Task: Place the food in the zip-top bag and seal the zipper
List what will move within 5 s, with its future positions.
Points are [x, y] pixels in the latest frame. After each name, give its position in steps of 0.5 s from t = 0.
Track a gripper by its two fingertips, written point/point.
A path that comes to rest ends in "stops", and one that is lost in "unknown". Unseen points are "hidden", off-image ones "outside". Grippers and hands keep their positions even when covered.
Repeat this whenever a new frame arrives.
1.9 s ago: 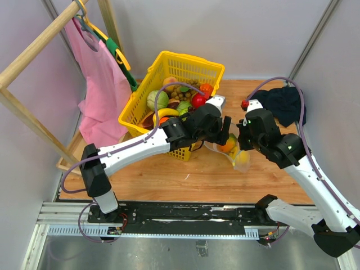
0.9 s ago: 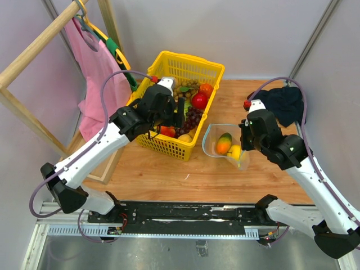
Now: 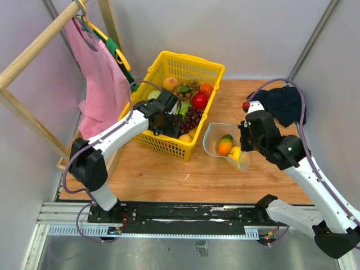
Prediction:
clear zip-top bag: [228, 145] [228, 145] [228, 147] [228, 147] [227, 147] [228, 148] [230, 151] [231, 152] [229, 150] [230, 151] [235, 154]
yellow lemon: [237, 154] [237, 154] [237, 154] [237, 154] [235, 154] [235, 155] [239, 161] [242, 162] [240, 160] [238, 157] [242, 164]
red-orange fruit: hidden hidden hidden [179, 114] [200, 126] [222, 143] [224, 147] [225, 148] [225, 148] [222, 151] hidden
robot's left gripper: [159, 133]/[175, 137] [162, 135]/[174, 138] [159, 124]/[172, 127] [170, 115]/[182, 120] [197, 123]/[207, 133] [219, 137]/[226, 151] [215, 128]/[224, 141] [212, 126]/[225, 139] [213, 127]/[226, 140] [221, 142]/[228, 160] [232, 166]/[233, 172]

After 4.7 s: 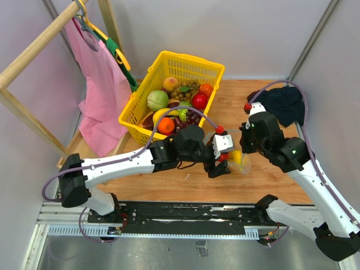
clear zip-top bag: [231, 152] [238, 156] [244, 161] [237, 159] [236, 155] [235, 151] stops
yellow lemon: [238, 157] [246, 169] [252, 180] [243, 178] [245, 170] [246, 162] [247, 158] stops
red-orange fruit: [222, 154] hidden hidden [227, 152] [227, 147] [227, 142] [227, 139] stops
robot's left gripper: [227, 154]/[231, 172] [235, 169]/[235, 169] [235, 166]/[236, 166] [232, 160]/[232, 160] [230, 155]/[231, 156] [228, 155]/[230, 159] [209, 128]/[222, 142] [166, 116]/[185, 123] [149, 116]/[167, 119] [151, 115]/[166, 116] [160, 116]/[167, 116]
robot's right gripper: [241, 142]/[241, 142] [248, 142]/[248, 142] [254, 140]/[254, 140] [250, 142]/[250, 142] [250, 135]/[250, 135] [247, 138]/[247, 138] stops

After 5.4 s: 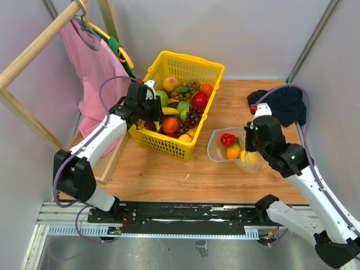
orange-green mango: [233, 149] [232, 150] [232, 150] [231, 151] [230, 153] [228, 154] [228, 154] stops
yellow banana: [164, 113] [170, 110] [183, 117] [204, 135] [222, 145] [230, 150] [231, 160] [229, 164] stops
robot's left gripper: [158, 116]/[164, 116] [159, 113]/[165, 115] [172, 119]/[179, 122] [195, 136]/[200, 141] [216, 143]/[221, 148] [222, 149]/[228, 154] [226, 150]/[234, 158] [224, 148]/[233, 158] [209, 133]/[221, 144] [177, 119]/[193, 126] [174, 129]/[188, 134]
robot's right gripper: [247, 138]/[247, 138] [247, 138]/[247, 138] [246, 138]/[246, 138] [245, 139]/[245, 138] [243, 139]/[243, 139] [240, 139]/[240, 139] [238, 139]/[239, 139] [239, 139]/[239, 139] [242, 138]/[242, 138] stops

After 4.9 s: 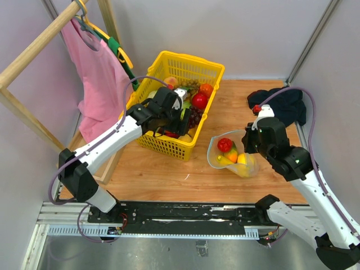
round yellow fruit: [185, 140] hidden [185, 140] [185, 140] hidden hidden [171, 132] [184, 128] [208, 138] [227, 148] [230, 152]
robot's left gripper: [172, 126]/[187, 131] [175, 135]/[190, 139] [169, 133]/[184, 138] [170, 132]/[185, 136] [178, 140]/[190, 144] [179, 142]/[189, 145] [168, 130]/[180, 134] [176, 118]/[187, 123] [205, 131]/[214, 141] [224, 140]/[232, 151] [228, 143]/[237, 153]

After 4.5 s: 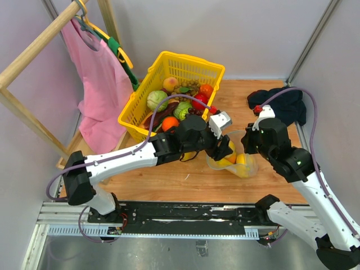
round yellow fruit: [227, 148] [230, 152] [233, 155] [235, 157] stops
purple grape bunch: [190, 120] [190, 120] [190, 120] hidden [190, 120] [190, 120] [190, 120] [184, 121] [172, 122] [179, 118] [196, 124]
robot's left gripper: [225, 140]/[233, 151] [227, 142]/[237, 154] [225, 141]/[236, 153] [204, 126]/[220, 139] [170, 113]/[188, 121] [171, 119]/[187, 124] [185, 126]/[191, 128] [179, 118]/[180, 118] [171, 109]/[171, 109] [178, 107]/[178, 107] [195, 114]/[195, 114]

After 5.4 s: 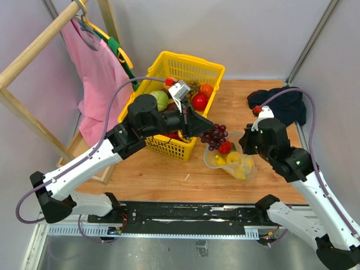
yellow lemon: [245, 163] [244, 163] [242, 164] [241, 165] [243, 164] [249, 160] [250, 160] [250, 160] hidden hidden [242, 155]
red-orange fruit: [224, 147] hidden hidden hidden hidden [226, 146] [226, 146] [224, 146] [215, 145] [212, 147] [218, 148]
yellow banana: [228, 167] [227, 167] [224, 168] [222, 167] [225, 165] [235, 166] [237, 166] [237, 167] hidden hidden [228, 164]
round yellow fruit: [234, 159] [235, 160] [231, 159] [230, 159] [231, 158] [235, 154] [236, 154] [235, 154] [231, 151] [224, 149] [234, 149]
purple grape bunch: [214, 136] [226, 152] [224, 151] [223, 151] [222, 154] [220, 161] [222, 161] [222, 161] [227, 159] [225, 163] [232, 161]
robot's left gripper: [214, 126]/[214, 126] [228, 141]/[228, 142] [227, 141]/[227, 141] [221, 134]/[221, 134] [229, 144]/[235, 148] [213, 140]/[224, 147] [203, 150]/[213, 156] [207, 158]/[211, 160] [211, 154]/[211, 154] [212, 150]/[212, 150] [212, 149]/[212, 149]
robot's right gripper: [240, 141]/[240, 141] [239, 140]/[239, 140] [236, 141]/[236, 141] [233, 141]/[234, 141] [233, 140]/[233, 140] [234, 140]/[234, 140] [234, 140]/[235, 140] [235, 141]/[235, 141] [239, 143]/[240, 143] [244, 147]/[245, 147] [253, 144]/[253, 144]

